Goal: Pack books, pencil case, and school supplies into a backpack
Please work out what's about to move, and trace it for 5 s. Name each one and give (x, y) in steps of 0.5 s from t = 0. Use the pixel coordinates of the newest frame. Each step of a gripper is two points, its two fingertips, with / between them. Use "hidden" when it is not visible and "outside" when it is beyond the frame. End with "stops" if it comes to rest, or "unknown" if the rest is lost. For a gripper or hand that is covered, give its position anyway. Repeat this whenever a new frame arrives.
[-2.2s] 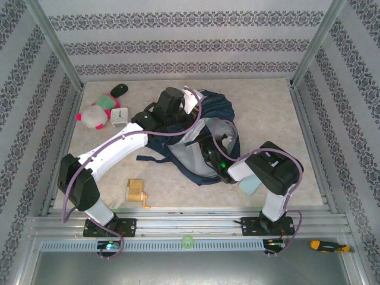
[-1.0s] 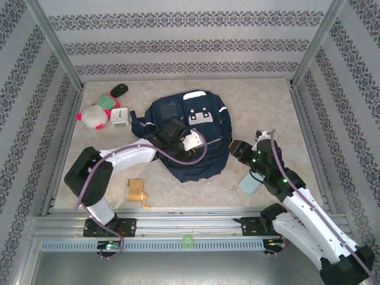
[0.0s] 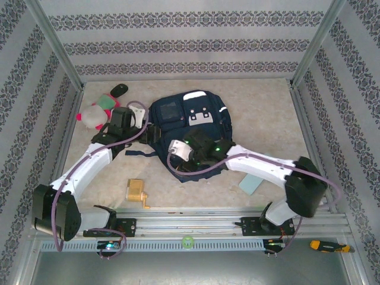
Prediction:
navy blue backpack: (190, 134) (190, 134) (194, 128) (196, 128) (197, 128) (196, 127) (189, 126) (185, 127) (182, 127) (175, 127) (177, 127)
robot's left gripper: (148, 128)/(160, 131) (141, 137)/(153, 136) (150, 140)/(159, 141) (159, 138)/(166, 143) (164, 137)/(169, 141) (170, 138)/(170, 138) (174, 148)/(174, 148) (168, 155)/(168, 155) (176, 163)/(176, 164) (187, 159)/(193, 165) (167, 135)/(174, 150)
robot's right gripper: (177, 170)/(182, 154) (178, 171)/(180, 166) (200, 143)/(200, 143) (203, 144)/(203, 143) (204, 143)/(204, 143) (203, 143)/(203, 142) (188, 147)/(188, 147) (199, 139)/(208, 137) (201, 150)/(206, 151) (199, 143)/(208, 145) (199, 149)/(207, 147)

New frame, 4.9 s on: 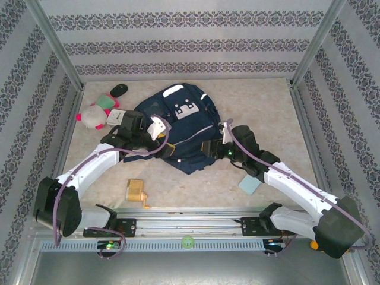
robot's left gripper: (168, 135)/(175, 148) (169, 138)/(170, 156) (176, 144)/(176, 147) (179, 131)/(179, 131) (192, 130)/(195, 147) (199, 125)/(207, 141) (199, 129)/(201, 132) (198, 115)/(198, 116) (198, 116)/(199, 116) (198, 115)/(199, 115) (190, 118)/(198, 127)
robot's right gripper: (202, 144)/(210, 143) (197, 160)/(206, 158) (198, 160)/(206, 159) (197, 162)/(206, 161) (211, 156)/(220, 158) (218, 152)/(227, 155) (219, 156)/(228, 159) (203, 163)/(212, 163) (189, 157)/(198, 156) (194, 153)/(194, 153) (197, 155)/(197, 155)

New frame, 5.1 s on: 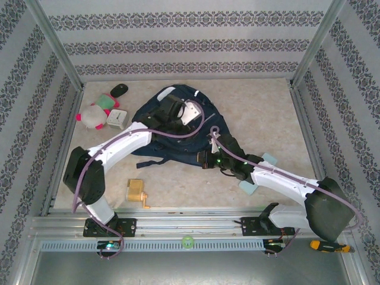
navy blue backpack: (180, 127) (178, 130) (175, 131) (173, 131) (173, 133) (172, 136) (168, 140) (172, 148) (175, 148) stops
robot's left gripper: (189, 120)/(197, 131) (186, 152)/(187, 166) (183, 157)/(183, 157) (181, 152)/(181, 167) (199, 157)/(199, 159) (176, 162)/(176, 164) (195, 153)/(197, 167) (193, 170)/(193, 171) (189, 165)/(187, 180) (185, 158)/(185, 176) (186, 162)/(186, 162)
robot's right gripper: (197, 157)/(197, 157) (192, 160)/(192, 160) (206, 154)/(206, 154) (204, 159)/(204, 159) (204, 159)/(204, 159) (210, 154)/(210, 154) (204, 160)/(204, 160) (219, 150)/(219, 150) (221, 139)/(226, 141) (219, 150)/(227, 150) (216, 156)/(225, 151)

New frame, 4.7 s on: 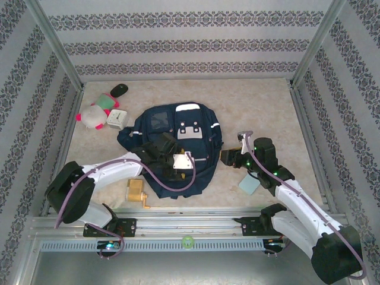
robot's left gripper: (186, 157)/(185, 175) (179, 151)/(179, 151) (177, 154)/(177, 154) (173, 153)/(173, 153) (172, 155)/(172, 155) (173, 154)/(173, 154) (175, 151)/(175, 151) (176, 147)/(176, 148) stops
robot's right gripper: (220, 152)/(228, 150) (212, 157)/(221, 150) (204, 149)/(209, 138) (209, 139)/(213, 128) (206, 145)/(206, 137) (209, 143)/(209, 143) (210, 146)/(210, 146) (216, 150)/(217, 141) (211, 148)/(212, 141) (211, 147)/(212, 145) (210, 147)/(211, 144)

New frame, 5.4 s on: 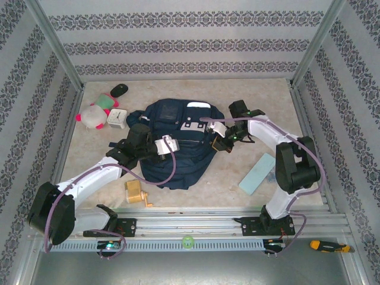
navy blue backpack: (177, 142) (181, 137) (186, 135) (187, 135) (187, 136) (187, 137) (188, 137) (189, 136) stops
robot's left gripper: (175, 146)/(175, 146) (181, 139)/(181, 140) (193, 138)/(193, 138) (189, 137)/(189, 137) (188, 140)/(188, 140) (178, 135)/(184, 141) (184, 155)/(192, 158) (189, 157)/(197, 159) (190, 157)/(203, 159) (194, 157)/(197, 157) (182, 156)/(182, 156)
robot's right gripper: (213, 146)/(213, 146) (205, 150)/(205, 150) (202, 159)/(205, 155) (213, 140)/(220, 144) (203, 136)/(203, 136) (195, 139)/(195, 139) (194, 139)/(194, 139) (195, 139)/(195, 139) (196, 138)/(196, 138) (195, 139)/(195, 139) (200, 135)/(200, 135)

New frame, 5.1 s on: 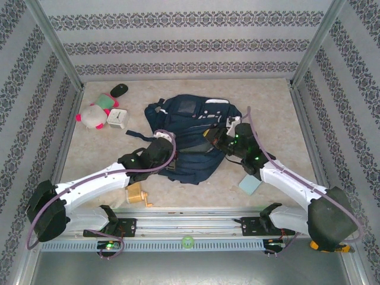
navy blue backpack: (191, 137) (195, 137) (198, 138) (199, 139) (201, 140) (203, 140) (205, 140) (203, 140) (198, 139) (193, 138) (189, 137)
robot's left gripper: (177, 155)/(177, 155) (174, 155)/(174, 155) (176, 156)/(176, 156) (173, 148)/(174, 148) (168, 126)/(168, 126) (164, 109)/(173, 121) (195, 118)/(196, 137) (198, 114)/(200, 134) (194, 115)/(195, 116) (186, 106)/(187, 107) (186, 108)/(187, 109)
robot's right gripper: (204, 133)/(204, 133) (220, 129)/(227, 133) (190, 155)/(196, 143) (190, 144)/(190, 144) (198, 135)/(198, 135) (199, 130)/(199, 130) (201, 129)/(201, 129) (201, 130)/(201, 130) (219, 125)/(232, 116) (253, 156)/(269, 167) (251, 163)/(266, 174)

